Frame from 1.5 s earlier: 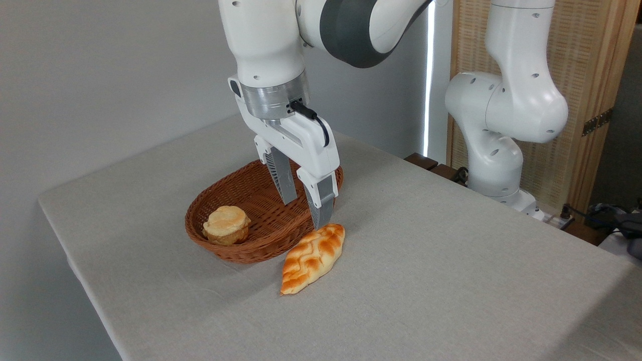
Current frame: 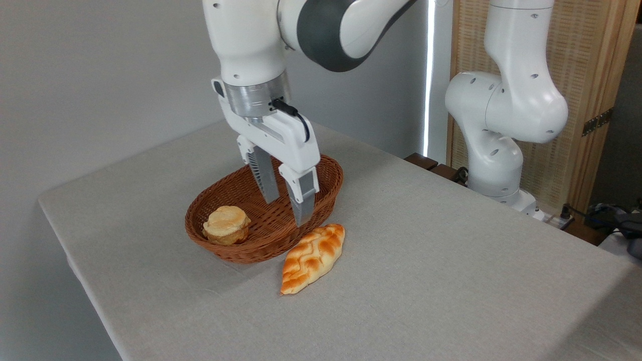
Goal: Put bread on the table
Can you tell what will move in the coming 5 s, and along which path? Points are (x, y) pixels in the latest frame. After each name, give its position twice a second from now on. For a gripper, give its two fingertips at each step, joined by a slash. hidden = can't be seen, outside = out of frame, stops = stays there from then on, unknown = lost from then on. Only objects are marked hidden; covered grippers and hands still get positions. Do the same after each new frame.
small round bread roll: (227, 226) (227, 226) (227, 226) (226, 225) (226, 225) (224, 224) (224, 222) (237, 212) (264, 211) (298, 231) (328, 250)
robot gripper: (271, 202)/(301, 226) (232, 202)/(264, 224) (214, 202)/(247, 221) (211, 206)/(243, 225) (211, 213)/(240, 231) (211, 213)/(238, 233) (212, 212)/(236, 231) (225, 201)/(249, 219) (251, 200)/(276, 217) (284, 220)/(312, 239) (309, 234)/(338, 254)

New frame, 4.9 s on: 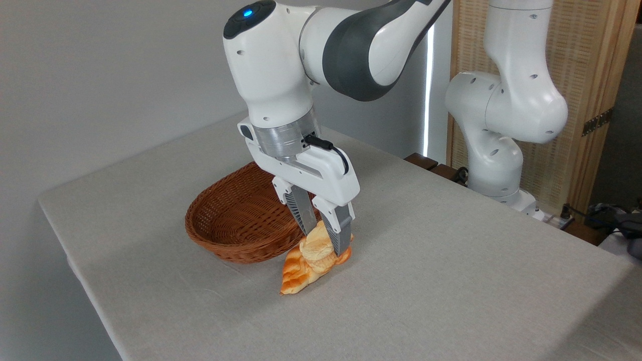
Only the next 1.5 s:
small round bread roll: (325, 247) (343, 265) (360, 284) (374, 299)
robot gripper: (311, 236)/(340, 256) (299, 228)/(330, 249) (287, 221)/(320, 241) (278, 215)/(312, 236)

